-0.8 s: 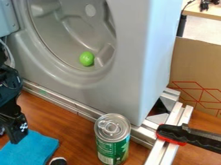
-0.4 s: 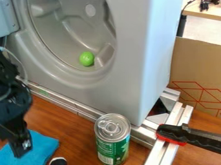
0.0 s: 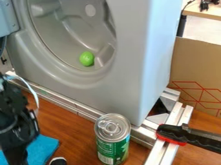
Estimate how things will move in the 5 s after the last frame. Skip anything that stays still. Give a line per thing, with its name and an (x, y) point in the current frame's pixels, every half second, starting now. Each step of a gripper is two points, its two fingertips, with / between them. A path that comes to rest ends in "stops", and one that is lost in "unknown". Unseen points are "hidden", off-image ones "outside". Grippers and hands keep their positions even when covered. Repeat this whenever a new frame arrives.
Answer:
toy sushi roll: (58, 164) (58, 164) (58, 164) (57, 164) (56, 164) (55, 162) (52, 150) (42, 102) (56, 76) (71, 58) (68, 48)
black robot gripper: (14, 164)/(21, 164) (31, 164)/(39, 164) (48, 164)/(58, 164) (49, 164)/(60, 164) (50, 164)/(62, 164) (49, 161)/(62, 164) (48, 152)/(59, 161) (36, 100)/(49, 112) (50, 76)/(64, 84) (64, 60)/(80, 64) (61, 51)/(77, 54)

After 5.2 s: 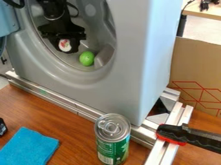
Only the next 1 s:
toy sushi roll: (66, 44) (70, 50) (71, 59)
black robot gripper: (58, 49)/(74, 51) (62, 54)/(78, 56) (61, 59)/(79, 61)

